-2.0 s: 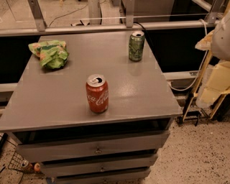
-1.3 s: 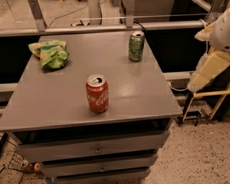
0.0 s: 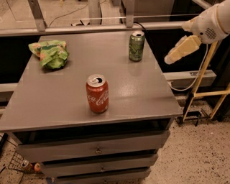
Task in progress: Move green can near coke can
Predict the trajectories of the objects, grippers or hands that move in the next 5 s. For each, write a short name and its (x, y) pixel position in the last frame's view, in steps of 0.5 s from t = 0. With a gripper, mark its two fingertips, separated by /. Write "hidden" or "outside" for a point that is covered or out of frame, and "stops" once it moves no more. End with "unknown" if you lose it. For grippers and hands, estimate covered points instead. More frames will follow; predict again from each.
green soda can: (137, 46) (137, 46) (137, 46) (137, 46) (135, 47) (133, 47) (133, 45) (135, 44) (136, 47) (137, 54) (136, 66)
robot gripper: (167, 61)/(183, 26) (153, 57)/(171, 28) (142, 54)/(162, 28) (132, 52)/(150, 28) (128, 50)/(138, 33) (125, 48)/(130, 37) (125, 46)/(129, 35) (128, 45)/(130, 33) (130, 48)/(131, 34) (131, 56)/(131, 41) (132, 70)/(129, 53)

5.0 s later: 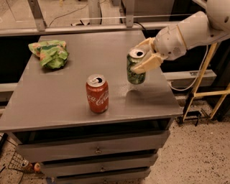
green soda can: (136, 66) (131, 78) (126, 84) (122, 87) (120, 88) stops
robot gripper: (132, 70)/(129, 53) (128, 83)/(124, 64) (123, 89)/(118, 70) (119, 93)/(113, 73) (118, 94)/(111, 74) (116, 93)/(110, 74) (116, 93)/(110, 74) (124, 103)/(109, 73) (133, 107)/(110, 64) (157, 104)/(136, 60) (181, 101)/(162, 57)

